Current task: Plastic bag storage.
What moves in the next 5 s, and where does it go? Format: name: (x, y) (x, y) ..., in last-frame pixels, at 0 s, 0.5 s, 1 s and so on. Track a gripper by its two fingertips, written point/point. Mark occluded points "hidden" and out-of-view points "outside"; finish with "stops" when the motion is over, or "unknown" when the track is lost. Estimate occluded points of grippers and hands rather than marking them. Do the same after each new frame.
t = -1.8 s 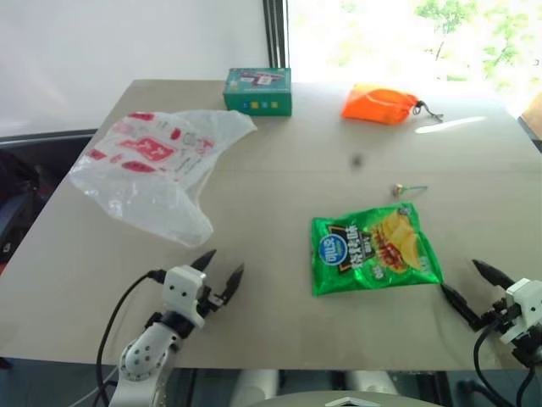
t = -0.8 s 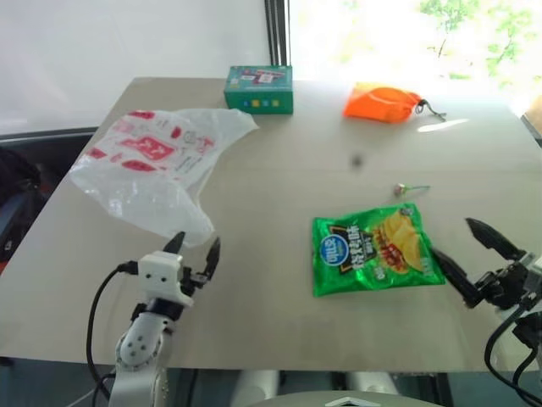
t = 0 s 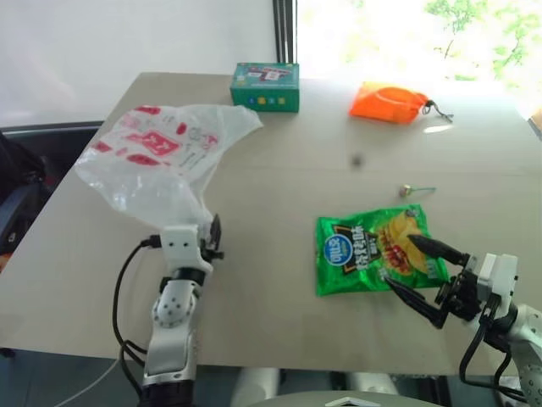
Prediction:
white plastic bag with red print: (161, 161) (163, 165) (170, 176) (169, 164) (185, 153) (239, 185) (232, 185) (229, 181) (222, 180) (223, 180) (242, 173)
green chip packet: (379, 252) (379, 252) (361, 255) (353, 246) (368, 234) (361, 226) (298, 220) (325, 215) (321, 216) (318, 222) (339, 225)
lollipop with green stick: (416, 190) (416, 190) (416, 190) (417, 190) (414, 187) (403, 183) (406, 183) (410, 183) (402, 181) hidden hidden
left gripper: (193, 214)/(217, 214) (202, 221)/(208, 221) (206, 239)/(211, 239) (206, 218)/(210, 218) (268, 159)/(272, 159) (287, 259)/(290, 261) (288, 246)/(291, 248) (255, 237)/(258, 240) (251, 242)/(254, 245) (254, 242)/(257, 245) (303, 222)/(306, 224)
right gripper: (384, 277)/(407, 236) (402, 245)/(429, 223) (386, 251)/(405, 237) (379, 239)/(387, 236) (395, 225)/(398, 228) (387, 215)/(390, 219) (325, 203)/(329, 205) (361, 236)/(379, 220) (352, 177)/(367, 152) (329, 225)/(337, 193) (346, 224)/(352, 209)

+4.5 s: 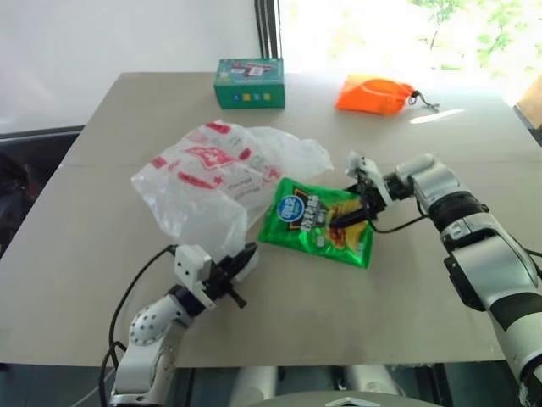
white plastic bag with red print: (223, 180) (242, 173) (260, 169) (266, 172) (264, 170) (269, 170) (239, 187) (262, 168) (272, 167) (274, 165) (275, 161)
green chip packet: (318, 222) (339, 225) (353, 226) (342, 226) (377, 206) (329, 216) (284, 204) (314, 162) (292, 189) (275, 188) (265, 176)
left gripper: (254, 242)/(257, 245) (303, 222)/(306, 224) (337, 213)/(339, 215) (313, 242)/(316, 244) (306, 220)/(309, 224) (313, 230)/(316, 233) (315, 234)/(318, 237) (312, 238)/(316, 241) (312, 227)/(315, 230) (307, 213)/(310, 216) (300, 199)/(303, 203)
right gripper: (329, 225)/(337, 193) (346, 224)/(352, 209) (358, 224)/(362, 222) (346, 225)/(350, 223) (387, 204)/(390, 203) (336, 214)/(340, 212) (295, 204)/(299, 203) (330, 167)/(334, 165) (309, 193)/(312, 191) (322, 194)/(332, 184) (350, 184)/(367, 165)

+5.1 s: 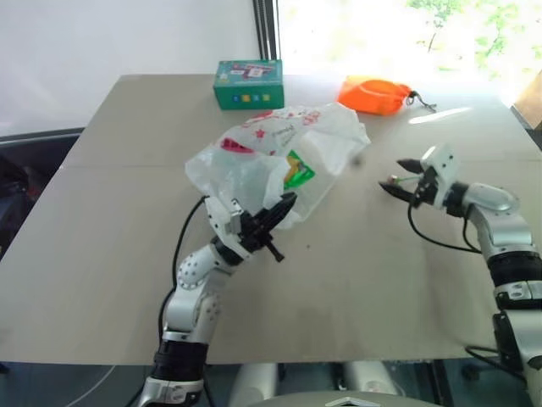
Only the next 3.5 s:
white plastic bag with red print: (274, 159) (273, 160) (272, 160) (273, 160) (282, 161) (271, 159) (275, 160) (319, 71)
green chip packet: (264, 175) (263, 175) (261, 175) (264, 175) (277, 176) (270, 174) (274, 175) (314, 103)
lollipop with green stick: (403, 180) (393, 183) (383, 185) (339, 191) hidden hidden hidden hidden
left gripper: (294, 192)/(297, 195) (291, 193)/(295, 196) (289, 194)/(292, 196) (296, 194)/(300, 197) (300, 197)/(303, 199) (300, 198)/(303, 201) (290, 188)/(294, 192) (206, 37)/(211, 38)
right gripper: (378, 182)/(396, 161) (375, 187)/(386, 172) (372, 191)/(377, 184) (316, 190)/(322, 181) (290, 176)/(304, 158) (341, 152)/(360, 134) (356, 139)/(365, 132) (444, 27)/(449, 26)

